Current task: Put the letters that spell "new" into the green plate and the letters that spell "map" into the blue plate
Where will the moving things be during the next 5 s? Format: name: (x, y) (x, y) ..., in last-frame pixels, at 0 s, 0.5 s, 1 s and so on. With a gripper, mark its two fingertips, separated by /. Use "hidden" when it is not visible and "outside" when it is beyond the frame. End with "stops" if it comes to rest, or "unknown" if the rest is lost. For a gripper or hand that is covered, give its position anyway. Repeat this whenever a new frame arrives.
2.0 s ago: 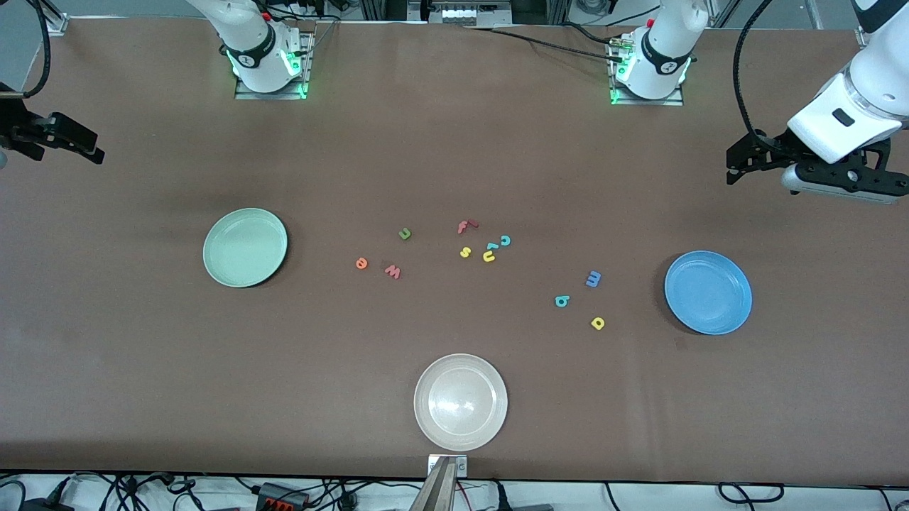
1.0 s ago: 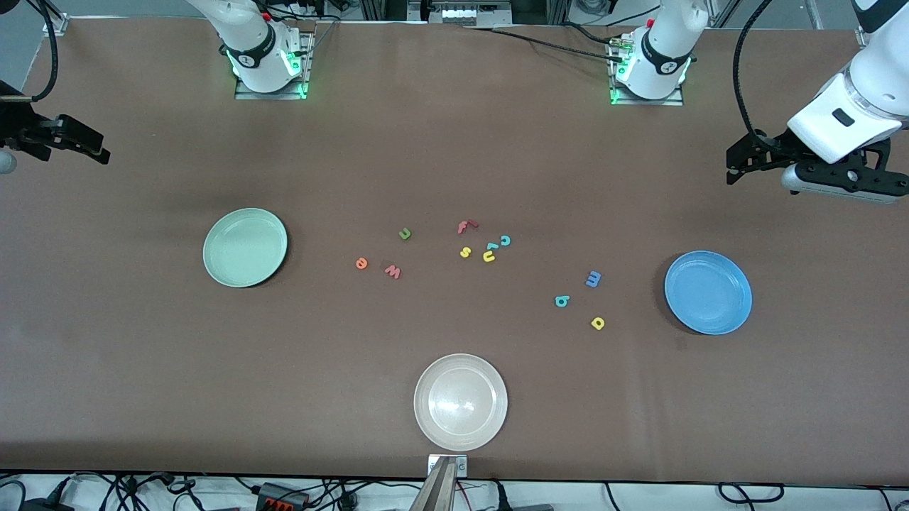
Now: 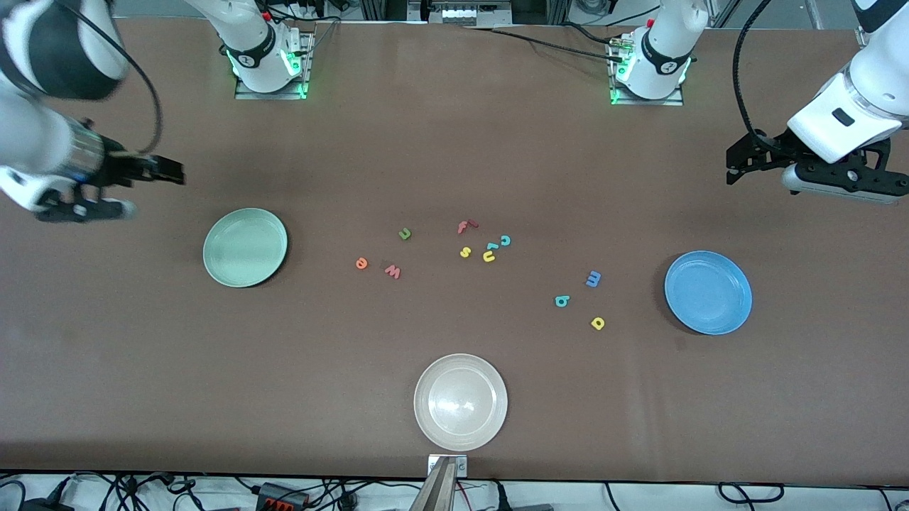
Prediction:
robot's left gripper: (730, 180)/(788, 189) (718, 178)/(774, 188) (657, 207)/(704, 221) (625, 254)/(664, 274) (601, 268)/(628, 284) (589, 273)/(614, 288) (587, 278)/(597, 284) (616, 279)/(626, 285) (689, 285)/(700, 290) (680, 279)/(701, 289) (602, 273)/(639, 292)
robot's right gripper: (131, 182)/(179, 180) (245, 218)/(285, 208) (295, 245)/(332, 231) (328, 261)/(361, 243) (344, 265)/(369, 250) (350, 272)/(375, 258) (353, 272)/(373, 260) (360, 269)/(371, 262) (355, 265)/(364, 260) (269, 249)/(281, 246) (255, 235)/(266, 234)

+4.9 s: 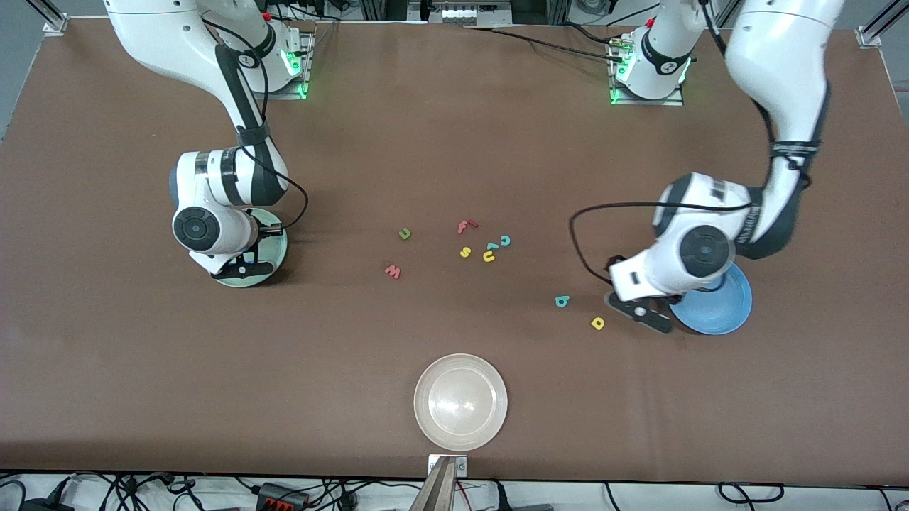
teal letter p: (562, 301) (562, 301) (562, 301) hidden hidden hidden hidden hidden (709, 299) stops
robot's left gripper: (616, 275)/(654, 294) (557, 281)/(583, 309) (560, 276)/(569, 309) (562, 290)/(566, 310) (563, 296)/(566, 307) (638, 297)/(643, 308) (709, 289)/(720, 300) (671, 281)/(705, 306) (600, 289)/(639, 306) (589, 306)/(616, 326) (597, 318)/(610, 329)
robot's right gripper: (256, 234)/(267, 233) (246, 245)/(277, 243) (330, 242)/(366, 234) (380, 238)/(412, 228) (390, 240)/(414, 229) (391, 240)/(413, 229) (400, 239)/(409, 234) (375, 247)/(385, 244) (260, 248)/(271, 247) (220, 243)/(231, 243) (232, 245)/(247, 245)

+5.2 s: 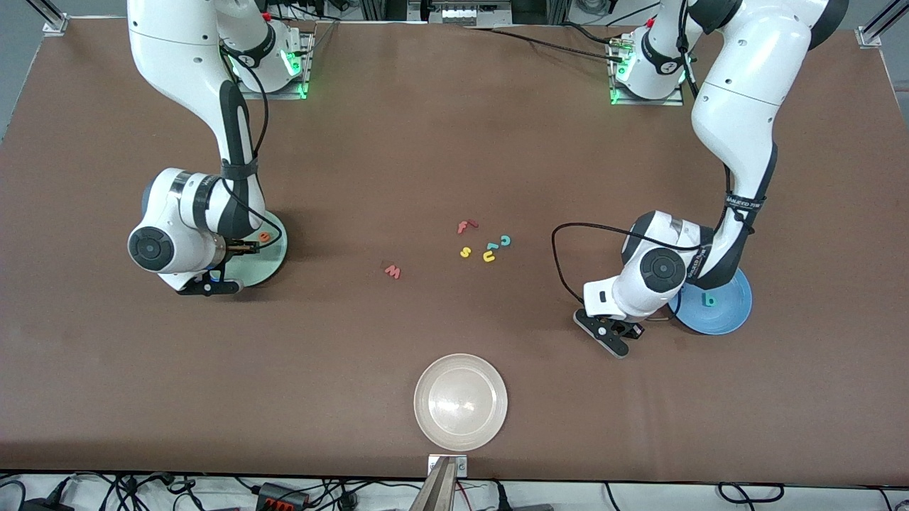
red letter w: (392, 271) (392, 271) (392, 271) hidden hidden hidden hidden hidden hidden hidden (249, 233)
robot's left gripper: (600, 320)/(608, 327) (637, 318)/(646, 325) (703, 280)/(716, 286) (691, 276)/(729, 290) (727, 238)/(780, 251) (767, 186)/(828, 184) (749, 180)/(803, 176) stops
robot's right gripper: (226, 249)/(251, 249) (265, 269)/(303, 257) (324, 274)/(356, 250) (364, 285)/(389, 256) (380, 284)/(400, 257) (383, 283)/(399, 260) (387, 279)/(394, 270) (358, 281)/(365, 273) (255, 266)/(265, 260) (237, 234)/(247, 230) (236, 233)/(255, 224)

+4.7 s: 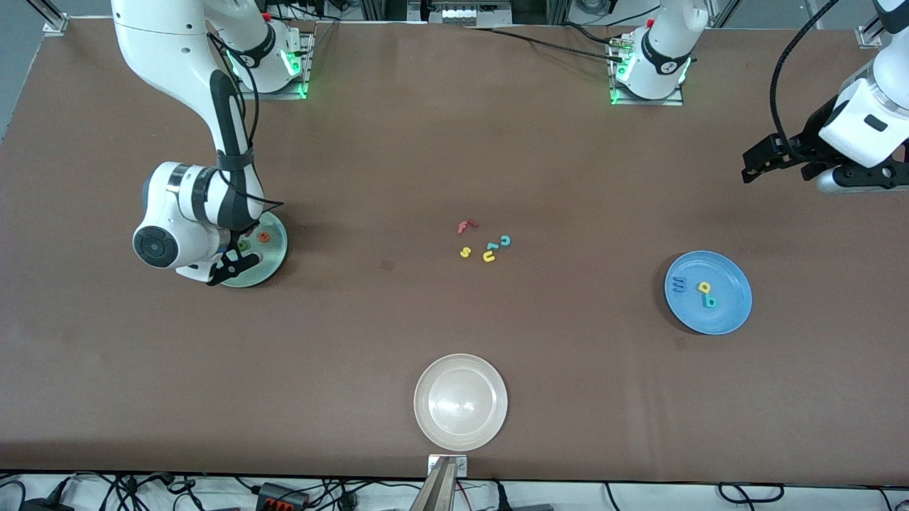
robot's right gripper: (241, 231)/(250, 226) (232, 239)/(261, 225) (217, 257)/(254, 244) (212, 269)/(251, 267) (179, 265)/(220, 262) (101, 236)/(147, 236) (29, 211)/(79, 216) (2, 201)/(62, 205) (10, 201)/(69, 206) (5, 199)/(64, 204) (22, 184)/(78, 188)

